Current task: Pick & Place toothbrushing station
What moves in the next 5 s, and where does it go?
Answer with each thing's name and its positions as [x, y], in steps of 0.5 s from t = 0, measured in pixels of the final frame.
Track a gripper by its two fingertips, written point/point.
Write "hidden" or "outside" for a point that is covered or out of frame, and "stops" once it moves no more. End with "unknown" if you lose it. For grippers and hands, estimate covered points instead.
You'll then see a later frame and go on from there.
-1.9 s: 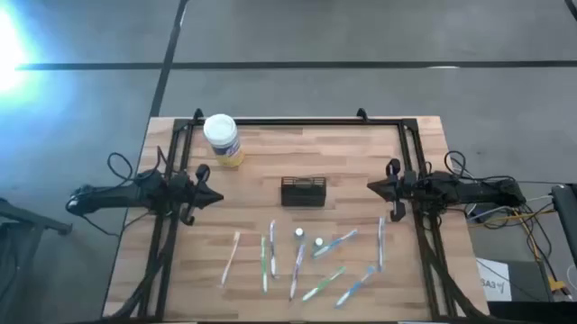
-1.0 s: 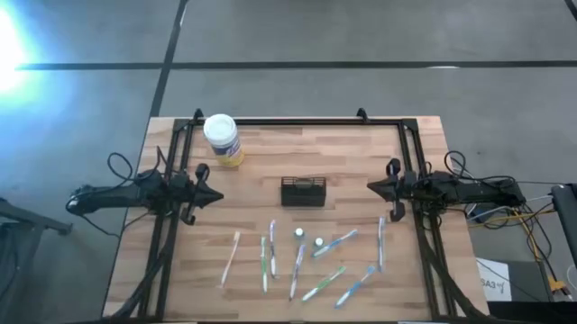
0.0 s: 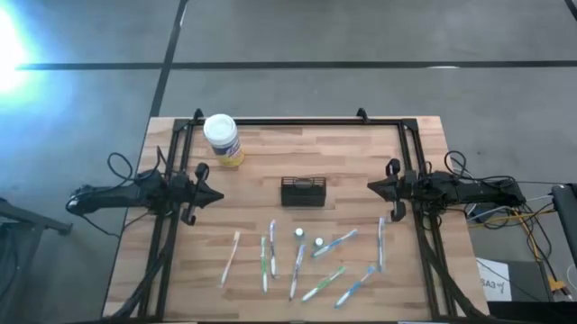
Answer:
robot's left gripper: [224, 197]/[224, 198] [227, 182]/[227, 182] [251, 168]/[252, 169] [284, 188]/[285, 196] [305, 218]/[303, 231] [303, 225]/[300, 237] [302, 225]/[298, 237] [302, 226]/[298, 237] [304, 225]/[299, 237] stops

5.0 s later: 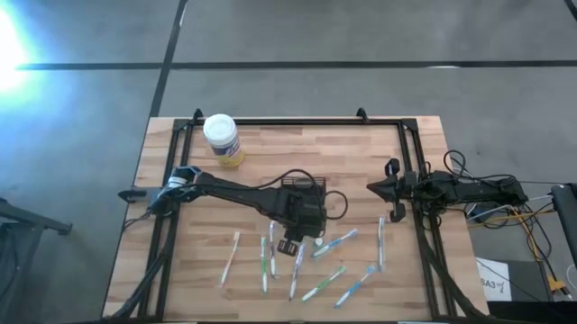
teal toothpaste tube with white cap: hidden [279, 224] [261, 213] [247, 200] [247, 198] [261, 192] [291, 188] hidden hidden hidden hidden
robot's left gripper: [304, 228]/[302, 233] [292, 221]/[290, 228] [253, 205]/[253, 211] [237, 191]/[238, 196] [237, 193]/[238, 198] [252, 184]/[253, 191] [290, 179]/[290, 186] [302, 181]/[301, 187] [304, 181]/[303, 186] [301, 185]/[300, 191] [300, 187]/[298, 192]

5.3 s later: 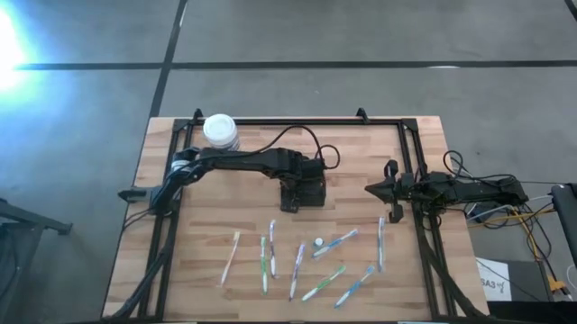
robot's left gripper: [300, 188]/[298, 193] [300, 184]/[298, 196] [299, 179]/[297, 192] [267, 192]/[267, 193] [244, 187]/[244, 187] [239, 194]/[239, 194] stops
robot's right gripper: [365, 189]/[365, 189] [365, 189]/[365, 189] [365, 189]/[365, 189] [364, 190]/[364, 190] [364, 190]/[364, 190] [366, 188]/[366, 188] [367, 190]/[367, 190] [362, 181]/[362, 181] [336, 202]/[336, 200] [324, 242]/[320, 230] [321, 251]/[315, 238]

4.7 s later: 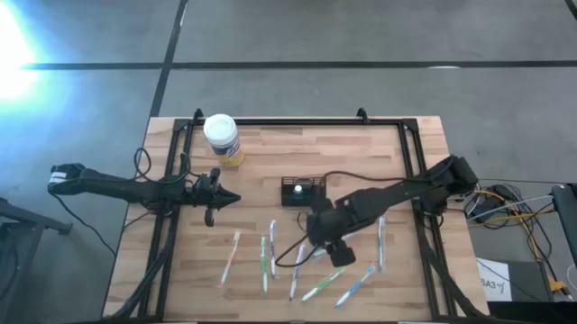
teal toothpaste tube with white cap: hidden hidden hidden hidden hidden hidden [331, 221] [356, 201] [360, 201] [347, 201] [330, 195]
robot's right gripper: [323, 248]/[318, 235] [321, 251]/[315, 238] [319, 251]/[314, 238] [320, 251]/[315, 238] [319, 249]/[315, 241] [318, 246]/[315, 241] [337, 223]/[335, 217] [374, 195]/[373, 190] [369, 202]/[368, 197] [365, 198]/[364, 193] [349, 186]/[349, 180]

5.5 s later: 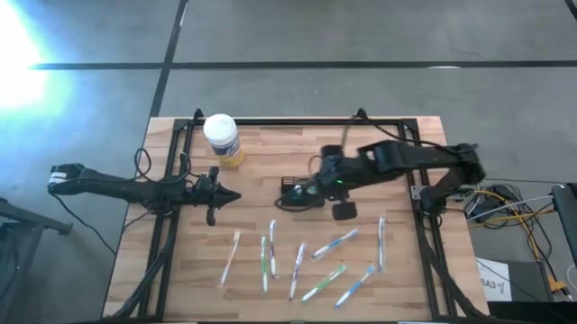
robot's right gripper: [320, 191]/[319, 185] [309, 192]/[307, 187] [307, 191]/[305, 186] [307, 194]/[304, 190] [307, 196]/[305, 191] [306, 197]/[304, 193] [305, 199]/[303, 194] [305, 201]/[303, 197] [307, 199]/[304, 194] [310, 199]/[306, 191] [319, 185]/[315, 176]

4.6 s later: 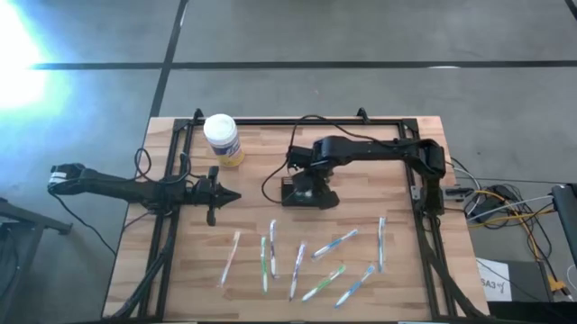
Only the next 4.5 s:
blue and white toothbrush: [334, 243] [334, 243] [334, 243] [334, 243] [334, 243] [336, 240] [337, 235] [311, 208] [302, 209] [301, 209]
robot's left gripper: [240, 195]/[240, 196] [240, 195]/[240, 196] [240, 195]/[240, 196] [240, 195]/[240, 196] [240, 195]/[240, 196] [240, 195]/[240, 196] [240, 191]/[240, 192] [250, 187]/[249, 195] [276, 189]/[273, 204] [300, 193]/[299, 207]
robot's right gripper: [313, 198]/[309, 190] [326, 183]/[323, 174] [357, 207]/[355, 198] [357, 232]/[355, 222] [357, 237]/[354, 228] [354, 229]/[353, 228] [342, 204]/[342, 204] [317, 185]/[317, 185] [307, 184]/[307, 184] [306, 184]/[306, 184]

